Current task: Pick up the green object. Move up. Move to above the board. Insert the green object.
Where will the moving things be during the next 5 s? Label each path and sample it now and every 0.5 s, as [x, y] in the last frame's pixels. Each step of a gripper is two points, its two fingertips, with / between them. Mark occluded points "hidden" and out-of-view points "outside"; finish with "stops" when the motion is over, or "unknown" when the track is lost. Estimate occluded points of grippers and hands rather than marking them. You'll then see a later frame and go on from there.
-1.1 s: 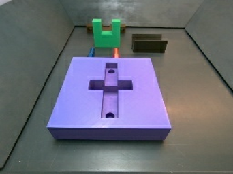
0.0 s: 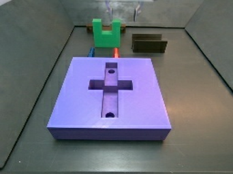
green U-shaped block: [107, 33] [107, 33] [109, 33] [111, 32] [110, 31] [111, 30] [112, 20] [110, 0] hidden hidden hidden
gripper: [134, 21]/[111, 21] [130, 29]/[109, 28] [131, 30]/[110, 30] [125, 30]/[116, 30] [124, 29]/[115, 29] [126, 29]/[116, 29] [126, 17]/[116, 17] outside outside outside outside

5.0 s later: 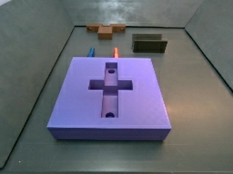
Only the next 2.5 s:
green U-shaped block: hidden [110, 14] [113, 34] [116, 54] [115, 64] [113, 66]
gripper: outside [142, 0]/[119, 0] [149, 34]/[129, 34] [146, 54]/[127, 54] [140, 60]/[122, 60] [139, 63]/[122, 64]

